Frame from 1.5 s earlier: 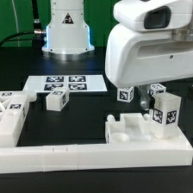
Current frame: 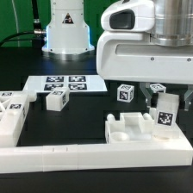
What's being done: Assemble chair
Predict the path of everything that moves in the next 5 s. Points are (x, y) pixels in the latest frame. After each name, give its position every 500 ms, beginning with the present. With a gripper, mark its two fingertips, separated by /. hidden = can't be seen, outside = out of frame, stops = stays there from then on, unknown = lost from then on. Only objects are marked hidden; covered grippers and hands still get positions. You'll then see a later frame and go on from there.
gripper: (158, 107)/(178, 108) (158, 106)/(177, 111) (154, 102)/outside (151, 107)/outside (154, 110)/(186, 100) (152, 114)/(173, 100) (158, 111)/(168, 105) (155, 110)/(171, 106) (154, 109)/(174, 109) (153, 108)/(177, 110) (144, 109)/(187, 107)

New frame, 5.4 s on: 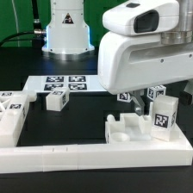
gripper: (147, 113)/(182, 104) (152, 116)/(175, 103) (157, 112)/(167, 106) (154, 111)/(170, 108) (155, 110)/(174, 110) (155, 109)/(174, 112) (147, 106)/(190, 111) (149, 110)/(188, 105) (154, 114)/(180, 102) (160, 112)/(170, 106) (156, 112)/(170, 107)

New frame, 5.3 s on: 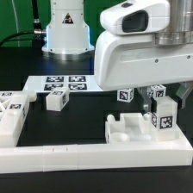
white chair leg: (164, 120) (163, 120) (163, 120) (164, 120) (164, 120) (162, 120) (159, 120) (163, 119) (161, 119) (160, 119) (159, 119)
white chair seat: (140, 131) (140, 131) (140, 131) (140, 131) (140, 131) (138, 131) (135, 131) (139, 129) (138, 129) (137, 129) (136, 129)
gripper: (155, 111)/(173, 109) (155, 109)/(175, 111) (155, 108)/(174, 112) (146, 108)/(191, 110) (152, 113)/(186, 103) (158, 115)/(177, 103) (162, 112)/(173, 106) (159, 110)/(177, 107) (153, 109)/(173, 110) (142, 107)/(174, 112) (122, 80)/(167, 82)

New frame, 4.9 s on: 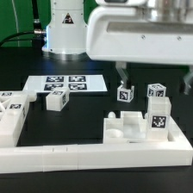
white chair leg: (58, 99) (58, 99) (58, 99) (58, 99) (58, 99) (58, 99) (58, 99) (58, 99) (58, 99) (58, 99) (62, 91)
gripper: (132, 88)/(176, 91) (118, 78)/(162, 80) (73, 73)/(113, 75) (49, 74)/(88, 75) (38, 78)/(71, 80) (38, 77)/(71, 80) (30, 79)/(62, 78) (35, 85)/(66, 84) (39, 97)/(69, 97) (43, 100)/(72, 100) (52, 100)/(65, 100)

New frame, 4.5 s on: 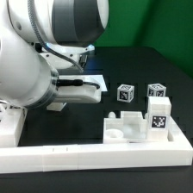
white chair leg: (58, 99) (62, 91) (67, 84) (70, 79) (72, 83) (80, 83) (90, 77) (98, 83) (107, 89) (114, 95) (117, 101)
gripper: (43, 100)/(72, 100) (52, 100)/(65, 100) (55, 91)/(69, 91) (61, 79)/(76, 79) (63, 79)/(80, 78) (68, 77)/(86, 76) (77, 66)/(97, 65) (79, 67)/(100, 66) (99, 75)/(120, 74) (110, 82)/(131, 80) (111, 86)/(131, 85)

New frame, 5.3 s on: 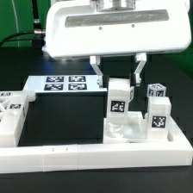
white chair leg: (159, 119) (158, 119) (157, 119) (157, 117) stops
white chair seat: (136, 129) (135, 129) (135, 129) (133, 129) (131, 129) stops
white chair leg: (118, 105) (115, 109) (115, 115) (117, 115) (118, 115) (117, 116) (116, 117) (115, 118) (115, 118) (115, 118) (112, 117)
gripper: (108, 87)/(128, 86) (106, 91)/(126, 90) (106, 98)/(126, 97) (111, 98)/(130, 97) (101, 98)/(138, 97) (93, 97)/(137, 96) (91, 84)/(136, 83) (85, 93)/(130, 91) (87, 98)/(131, 97) (89, 103)/(134, 102) (101, 103)/(122, 103)

